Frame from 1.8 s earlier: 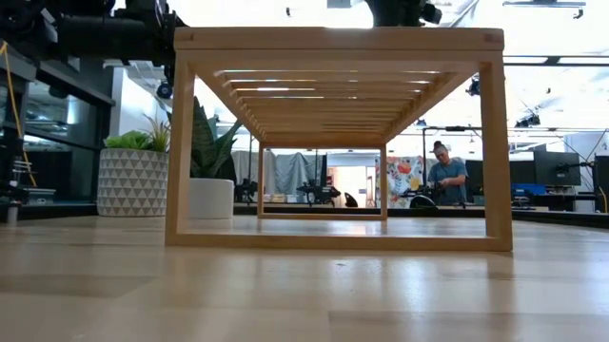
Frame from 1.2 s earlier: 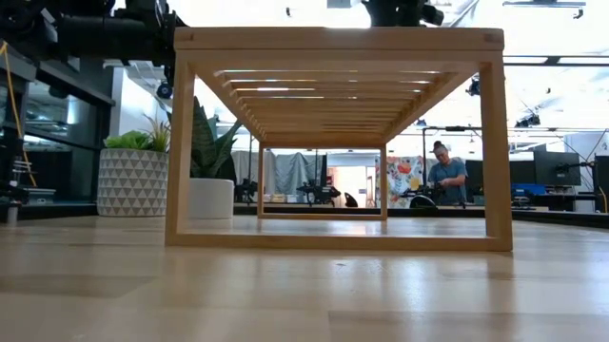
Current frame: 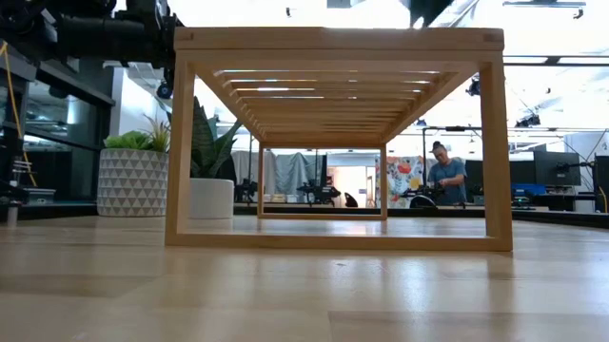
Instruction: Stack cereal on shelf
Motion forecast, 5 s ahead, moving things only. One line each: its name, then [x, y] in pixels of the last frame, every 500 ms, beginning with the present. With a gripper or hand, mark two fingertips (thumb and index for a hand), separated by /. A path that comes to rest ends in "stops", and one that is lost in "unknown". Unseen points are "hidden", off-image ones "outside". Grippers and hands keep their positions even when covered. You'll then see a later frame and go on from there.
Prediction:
right gripper: [411, 27]/[424, 27] [443, 27]/[459, 30] [423, 48]/[445, 51] [419, 60]/[442, 63] [413, 67]/[436, 70] [410, 68]/[431, 71] [409, 68]/[425, 71] [407, 68]/[420, 71] [404, 73]/[415, 76] [402, 76]/[413, 79] [413, 60]/[425, 63]
hand on the right: [441, 181]/[440, 184] [442, 182]/[442, 185] [452, 197]/[452, 201] [452, 190]/[451, 194] [443, 182]/[442, 186] [450, 189]/[450, 193] [457, 198]/[458, 202] [455, 197]/[456, 200] [447, 187]/[447, 191] [442, 181]/[441, 184] [447, 183]/[446, 187]

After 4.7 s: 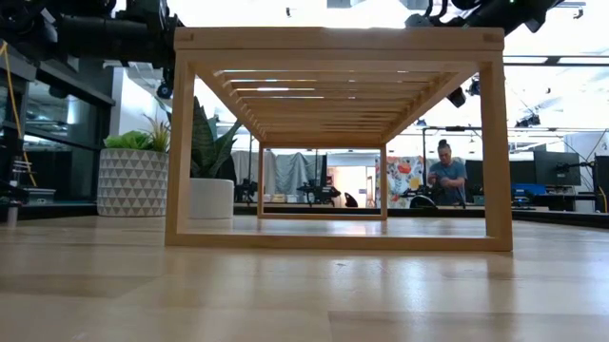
left gripper: [225, 53]/[215, 53] [225, 53]/[215, 53] [225, 53]/[215, 53] [225, 52]/[215, 52] [213, 18]/[205, 17] [221, 21]/[210, 6] [238, 7]/[203, 3] outside outside outside outside
right gripper: [402, 76]/[413, 79] [421, 49]/[433, 52] [440, 33]/[454, 36] [459, 62]/[472, 62] [461, 46]/[478, 44] [457, 38]/[474, 33] [454, 33]/[472, 31] [454, 36]/[473, 34] [451, 54]/[470, 46] [446, 80]/[463, 63] [442, 83]/[462, 66]

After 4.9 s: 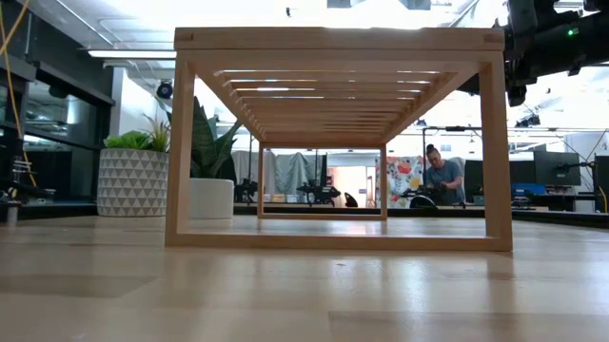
blue Frosted Flakes cereal box: hidden hidden hidden hidden [271, 7] [308, 8] [366, 9] [396, 10] [399, 11] stops

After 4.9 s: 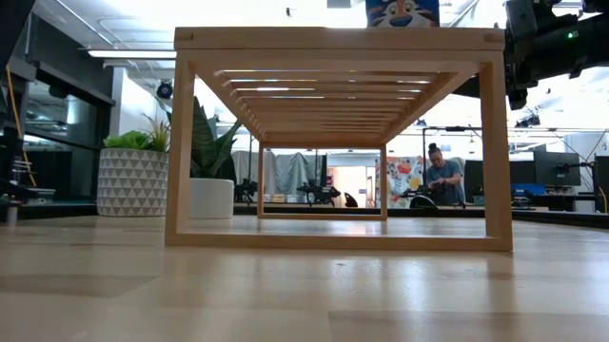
left gripper: outside outside [280, 0]/[266, 0] [283, 3]/[273, 1] [286, 5]/[279, 3] [288, 8]/[284, 4] stops
right gripper: [440, 85]/[462, 69] [445, 81]/[464, 65] [461, 55]/[476, 46] [451, 45]/[464, 39] [442, 35]/[452, 33] [439, 28]/[446, 28] [457, 28]/[464, 28] [465, 23]/[472, 23] [428, 12]/[436, 9] [420, 22]/[427, 19] [421, 23]/[427, 21]
hand on the right: [439, 180]/[438, 183] [439, 180]/[438, 183] [439, 180]/[438, 183] [439, 180]/[438, 183] [439, 180]/[438, 183] [439, 180]/[438, 183] [439, 180]/[438, 183] [440, 179]/[439, 183] [448, 180]/[447, 184] [452, 191]/[452, 195] [453, 195]/[453, 199]

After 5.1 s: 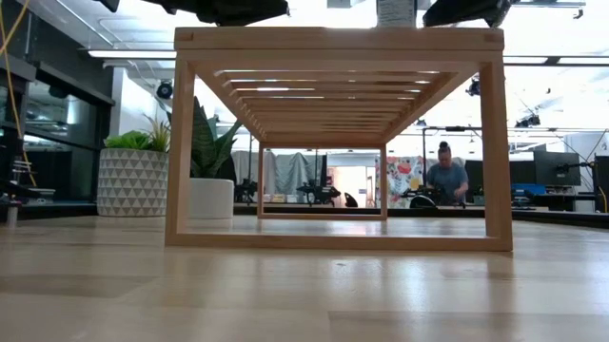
right gripper: [422, 21]/[428, 18] outside [396, 2]/[403, 1] [411, 6]/[417, 4] outside outside outside outside outside outside outside
hand on the right: [455, 192]/[455, 196] [460, 184]/[460, 188] [445, 183]/[444, 187] [444, 179]/[443, 183] [442, 179]/[441, 182] stops

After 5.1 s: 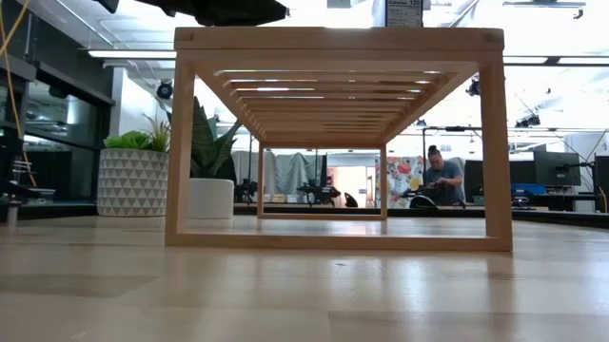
green cereal package: hidden hidden hidden hidden [327, 2] [324, 8] [338, 17] [348, 23] [349, 27] stops
right gripper: outside outside outside outside outside outside [322, 17]/[363, 5] [327, 29]/[369, 16] stops

